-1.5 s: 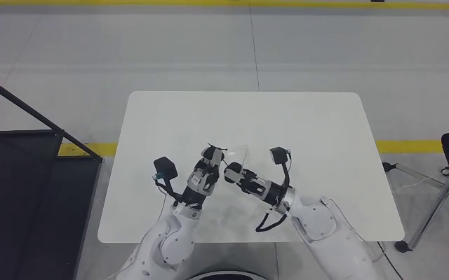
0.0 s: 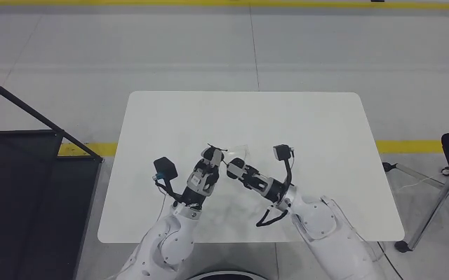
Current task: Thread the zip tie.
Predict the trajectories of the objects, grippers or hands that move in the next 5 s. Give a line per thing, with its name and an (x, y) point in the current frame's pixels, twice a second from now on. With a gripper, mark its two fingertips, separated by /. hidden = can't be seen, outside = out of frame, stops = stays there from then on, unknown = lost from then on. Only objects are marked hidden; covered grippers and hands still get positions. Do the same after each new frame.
black zip tie: (221, 155) (222, 154) (222, 153) (227, 148) (228, 150) (227, 154) (227, 159) (230, 151) (234, 144) (238, 140) (241, 143)
robot's left gripper: (218, 148)/(218, 148) (219, 148)/(219, 148) (218, 147)/(219, 147) (213, 146)/(226, 152) (193, 146)/(213, 156) (187, 144)/(195, 147) (194, 149)/(192, 149) (193, 149)/(190, 148) (193, 149)/(190, 148) (203, 155)/(193, 146) (216, 168)/(200, 147)
robot's right gripper: (228, 166)/(229, 164) (228, 166)/(228, 165) (228, 165)/(228, 165) (230, 163)/(230, 163) (234, 162)/(233, 161) (234, 170)/(234, 170) (234, 177)/(233, 177) (238, 169)/(239, 169) (241, 163)/(241, 163) (247, 159)/(247, 158) (253, 159)/(254, 159)

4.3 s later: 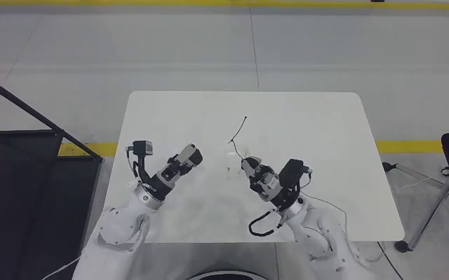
black zip tie: (236, 139) (241, 142) (241, 143) (238, 146) (234, 149) (234, 149) (234, 149) (235, 150) (236, 150) (236, 157) (232, 164)
robot's left gripper: (197, 151)/(192, 147) (212, 164)/(196, 146) (216, 168)/(199, 147) (224, 158)/(212, 143) (227, 155)/(219, 146) (224, 151)/(224, 151) (226, 153)/(222, 148) (225, 152)/(223, 149) (225, 154)/(225, 153) (223, 162)/(223, 161) (217, 172)/(217, 171)
robot's right gripper: (242, 160)/(242, 160) (251, 159)/(251, 159) (253, 159)/(254, 159) (249, 162)/(249, 162) (246, 162)/(246, 162) (245, 162)/(246, 162) (246, 162)/(246, 162) (247, 162)/(247, 162) (252, 159)/(253, 159) (257, 157)/(258, 156) (253, 156)/(253, 156)

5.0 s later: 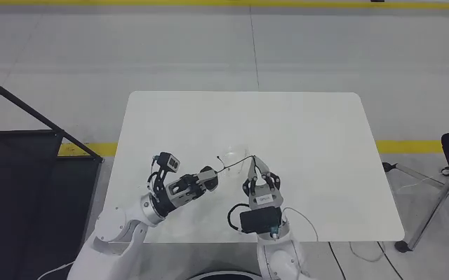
black zip tie: (232, 164) (237, 163) (241, 162) (237, 155) (242, 144) (244, 149) (243, 152) (241, 155) (241, 157) (238, 161) (237, 164)
robot's left gripper: (217, 172)/(217, 171) (217, 173)/(217, 173) (216, 175)/(216, 175) (216, 176)/(211, 169) (199, 172)/(177, 155) (193, 169)/(165, 152) stops
robot's right gripper: (253, 156)/(253, 156) (261, 152)/(261, 152) (270, 152)/(271, 152) (257, 152)/(257, 151) (265, 151)/(266, 151) (266, 154)/(267, 154) (260, 156)/(261, 156) (254, 160)/(255, 160) (256, 162)/(256, 162) (257, 166)/(257, 166) (255, 167)/(256, 166)

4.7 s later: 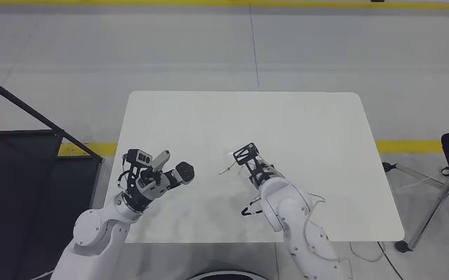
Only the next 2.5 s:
robot's right gripper: (256, 166)/(256, 166) (253, 168)/(257, 165) (252, 168)/(258, 165) (246, 170)/(266, 159) (252, 164)/(294, 149) (252, 169)/(293, 150)

